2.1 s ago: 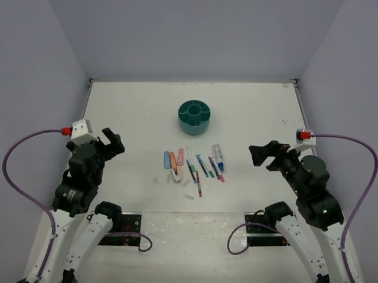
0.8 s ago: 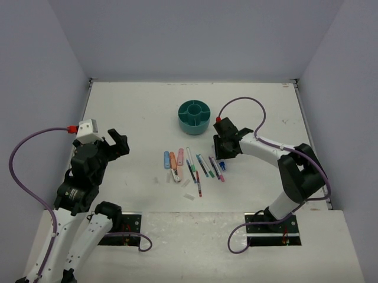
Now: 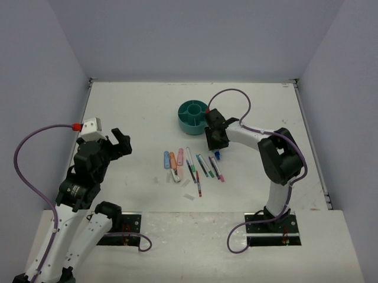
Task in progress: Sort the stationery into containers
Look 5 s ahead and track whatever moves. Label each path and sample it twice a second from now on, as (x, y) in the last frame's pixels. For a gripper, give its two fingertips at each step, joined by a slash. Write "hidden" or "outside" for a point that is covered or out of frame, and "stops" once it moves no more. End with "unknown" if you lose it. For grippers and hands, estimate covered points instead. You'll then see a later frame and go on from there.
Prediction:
clear glue bottle with blue cap: (214, 146) (218, 140) (214, 134) (204, 133) (211, 131) (214, 129) (212, 128) (210, 129) (209, 126) (204, 121) hidden
robot's left gripper: (106, 142)/(129, 137) (111, 141)/(133, 138) (156, 135)/(169, 140) (183, 135)/(193, 145) (189, 132)/(200, 142) (187, 124)/(196, 146) (194, 121)/(202, 145) (205, 126)/(208, 135) (206, 127)/(209, 133) (200, 119)/(204, 124) (179, 79)/(185, 81)
robot's right gripper: (213, 150)/(220, 148) (216, 146)/(222, 145) (205, 136)/(208, 141) (202, 130)/(202, 136) (208, 129)/(209, 135) (213, 124)/(213, 131) (210, 124)/(211, 131) (208, 125)/(209, 132) (210, 124)/(211, 132) (215, 119)/(218, 141) (251, 129)/(256, 146)

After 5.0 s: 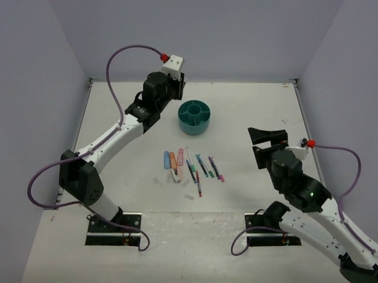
clear glue bottle with blue cap: hidden (188, 88) (186, 100) (185, 106) stops
robot's left gripper: (179, 81)/(185, 83) (183, 91)/(188, 92) (184, 98)/(189, 100) (182, 102)/(190, 105) (170, 96)/(189, 99) (145, 127)/(164, 127) (132, 142)/(153, 143) (132, 144)/(153, 145) stops
robot's right gripper: (250, 128)/(254, 146) (253, 136)/(269, 144) (242, 138)/(262, 143) (234, 139)/(255, 143) (221, 143)/(242, 142) (220, 158)/(227, 157) (215, 166)/(219, 165) (211, 165)/(215, 163) (213, 167)/(216, 166) (211, 168)/(214, 167) (212, 163)/(213, 162)

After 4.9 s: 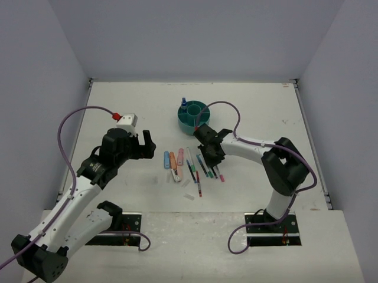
purple pen: (211, 167) (219, 150) (221, 154) (223, 154) (224, 155) (226, 156) (225, 156) (225, 156) (224, 157) (220, 158) (210, 162)
robot's left gripper: (134, 145)/(154, 146) (167, 158)/(188, 164) (170, 173)/(187, 178) (188, 183)/(195, 189) (189, 177)/(192, 179) (187, 180)/(190, 182) (189, 180)/(190, 181) (187, 179)/(192, 183) (186, 182)/(188, 183) (187, 181)/(188, 181) (194, 149)/(194, 149)
robot's right gripper: (211, 166)/(212, 166) (218, 150)/(220, 149) (220, 153)/(222, 153) (223, 155)/(225, 154) (224, 155)/(226, 155) (225, 155)/(226, 155) (224, 156)/(226, 155) (224, 156)/(225, 155) (224, 156)/(225, 156) (220, 158)/(221, 157) (214, 162)/(215, 161)

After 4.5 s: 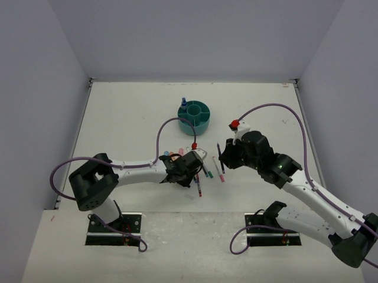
purple pen: (221, 158) (211, 162) (201, 166) (198, 161) (197, 158) (198, 157) (198, 156) (199, 156) (199, 154) (198, 151) (197, 148)
robot's left gripper: (187, 181)/(188, 182) (193, 152)/(193, 152) (191, 131)/(191, 131) (192, 132)/(192, 132) (194, 132)/(194, 132) (197, 133)/(197, 133) (196, 134)/(196, 134) (195, 134)/(195, 134) (196, 132)/(196, 132) (195, 131)/(195, 131) (195, 133)/(197, 134)
robot's right gripper: (220, 157)/(221, 157) (216, 161)/(216, 161) (198, 170)/(199, 169) (197, 159)/(198, 158) (196, 158)/(197, 157) (197, 157)/(198, 156) (197, 156)/(198, 155) (198, 156)/(199, 156) (199, 153)/(200, 152) (198, 150)/(198, 149) (196, 146)/(197, 146)

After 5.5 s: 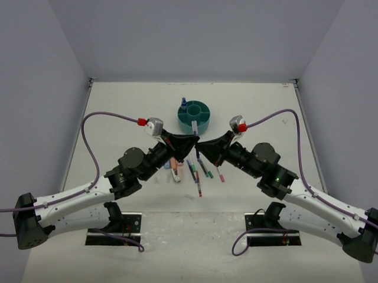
purple pen: (197, 143) (199, 146) (199, 149) (198, 150) (200, 151) (199, 150) (199, 147) (199, 143) (201, 148) stops
clear pen cap: (194, 127) (198, 130) (198, 133) (197, 135) (198, 136) (195, 135) (194, 131) (195, 128) (198, 133) stops
robot's left gripper: (198, 136)/(198, 137) (202, 141)/(202, 141) (198, 132)/(203, 137) (200, 130)/(201, 131) (200, 131)/(201, 132) (197, 132)/(198, 133) (196, 127)/(197, 128) (198, 128)/(199, 129) (200, 133)/(203, 136) (196, 133)/(206, 145) (191, 122)/(200, 134)
robot's right gripper: (196, 145)/(197, 144) (191, 148)/(191, 147) (190, 151)/(191, 150) (190, 154)/(190, 153) (191, 155)/(192, 154) (190, 154)/(191, 153) (191, 148)/(192, 146) (192, 146)/(192, 144) (192, 151)/(193, 150) stops

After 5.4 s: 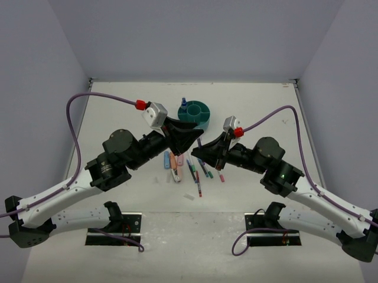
purple pen: (201, 148) (201, 148) (201, 147) (199, 143) (197, 143) (194, 145) (181, 123) (197, 85) (198, 92) (198, 100) (197, 105)
clear pen cap: (198, 133) (198, 133) (198, 132) (194, 129) (192, 128) (191, 130) (177, 111) (195, 73) (197, 80) (196, 91) (194, 100)
robot's left gripper: (197, 124)/(203, 130) (202, 129)/(203, 130) (202, 130)/(204, 131) (199, 124)/(200, 125) (196, 125)/(197, 126) (197, 128)/(198, 129) (176, 99)/(177, 99) (196, 69)/(198, 69) (201, 78)/(203, 78) (197, 96)/(204, 97) (177, 75)/(197, 76)
robot's right gripper: (192, 151)/(192, 150) (192, 152)/(193, 151) (193, 152)/(194, 150) (191, 144)/(191, 143) (189, 146)/(189, 145) (187, 146)/(195, 132) (210, 141)/(228, 128) (218, 141)/(238, 133) (220, 142)/(239, 133) (218, 143)/(237, 134) (208, 148)/(226, 138)

